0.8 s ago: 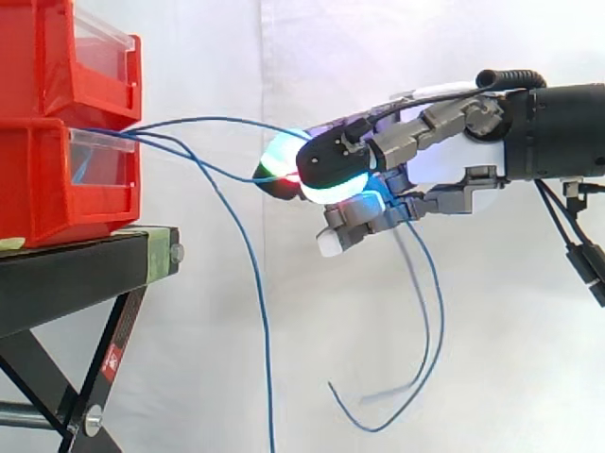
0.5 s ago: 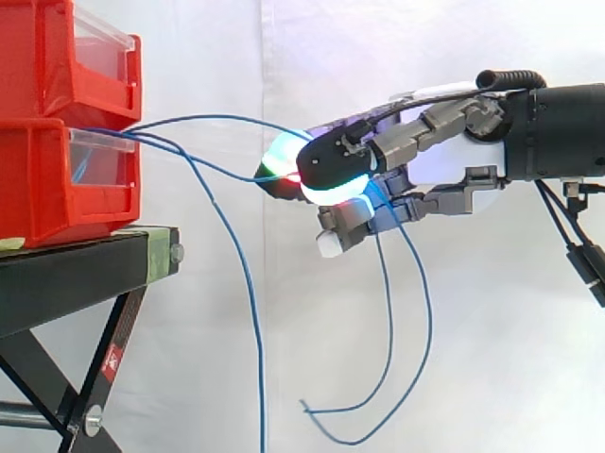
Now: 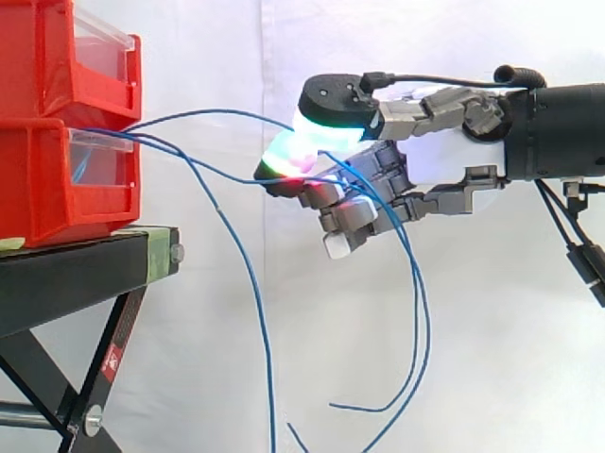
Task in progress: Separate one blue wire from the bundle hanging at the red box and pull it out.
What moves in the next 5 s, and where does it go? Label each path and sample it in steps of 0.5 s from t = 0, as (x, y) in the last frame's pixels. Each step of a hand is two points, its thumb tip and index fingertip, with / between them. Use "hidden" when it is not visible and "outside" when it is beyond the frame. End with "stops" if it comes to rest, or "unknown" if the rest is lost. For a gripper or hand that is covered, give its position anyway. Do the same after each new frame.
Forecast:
blue wire: (391, 213) (405, 201) (416, 203) (417, 205) (378, 205) (354, 228) (366, 237) (386, 251) (393, 250) (394, 241) (394, 241)
blue wire: (348, 186) (355, 189) (354, 195) (337, 210) (256, 264) (223, 285) (199, 285) (165, 284) (151, 283) stops
robot hand with glowing fingertips: (302, 120)/(270, 167) (298, 122)/(274, 172) (297, 128)/(276, 175) (298, 137)/(279, 180) (301, 154)/(281, 193) (323, 206)/(305, 242) (382, 239)/(360, 274) (450, 273)/(421, 307) (472, 280)/(439, 315) (468, 270)/(435, 306) (467, 269)/(434, 306)

